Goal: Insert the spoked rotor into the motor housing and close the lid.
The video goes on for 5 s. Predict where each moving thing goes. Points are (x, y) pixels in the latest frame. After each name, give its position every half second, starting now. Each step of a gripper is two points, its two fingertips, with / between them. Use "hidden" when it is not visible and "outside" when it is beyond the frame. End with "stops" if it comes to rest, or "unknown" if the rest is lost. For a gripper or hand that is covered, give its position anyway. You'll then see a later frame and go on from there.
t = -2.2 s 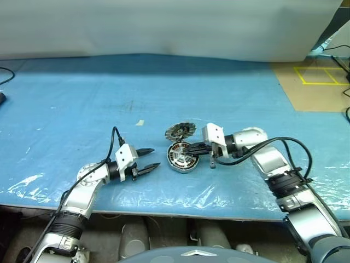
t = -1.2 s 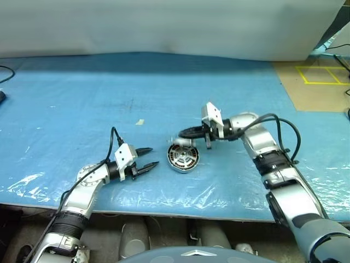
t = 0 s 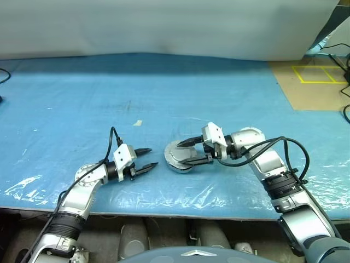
left gripper: (152, 150)/(159, 162) (155, 149)/(160, 162) (158, 148)/(164, 161) (159, 147)/(165, 161) (160, 147)/(166, 161) (160, 147)/(166, 161) (160, 147)/(166, 161) (160, 148)/(166, 161) stops
right gripper: (177, 145)/(179, 162) (178, 137)/(175, 160) (179, 137)/(176, 160) (179, 140)/(176, 161) stops

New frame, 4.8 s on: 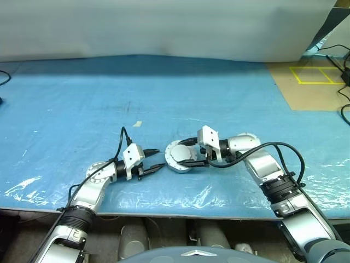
left gripper: (160, 150)/(166, 163) (160, 151)/(166, 164) (160, 151)/(166, 164) (158, 138)/(165, 147) (164, 145)/(167, 150) (168, 150)/(169, 152) (169, 149)/(170, 151) (170, 148)/(171, 150) stops
right gripper: (178, 143)/(177, 162) (178, 141)/(176, 160) (177, 140)/(175, 158) (178, 139)/(176, 157) (178, 138)/(176, 157) (181, 138)/(177, 156) (192, 138)/(187, 151) (203, 137)/(196, 147) (210, 145)/(205, 145) (199, 153)/(195, 151) (196, 153)/(192, 150)

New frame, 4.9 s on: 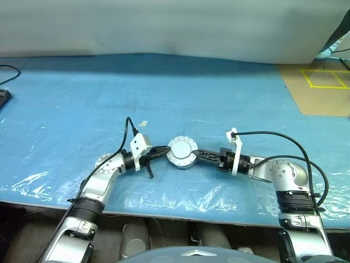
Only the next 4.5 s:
round silver motor housing: (182, 152) (185, 144) (189, 135) (183, 109) (173, 113) (170, 114) (165, 117) (146, 114) (112, 113) (111, 113)
hinged silver housing lid: (182, 151) (185, 142) (188, 133) (183, 108) (173, 112) (170, 114) (165, 116) (146, 113) (112, 111) (110, 111)
left gripper: (171, 147)/(171, 148) (166, 142)/(167, 144) (162, 137)/(164, 139) (169, 117)/(168, 121) (175, 107)/(172, 115) (175, 106)/(172, 114) (168, 108)/(166, 116) (148, 106)/(147, 113) (114, 103)/(115, 110) (87, 103)/(78, 117)
right gripper: (196, 155)/(191, 152) (199, 146)/(196, 141) (202, 137)/(200, 131) (197, 114)/(196, 107) (189, 117)/(186, 110) (186, 118)/(184, 111) (192, 112)/(189, 104) (199, 104)/(195, 98) (196, 108)/(194, 104) (195, 110)/(193, 106)

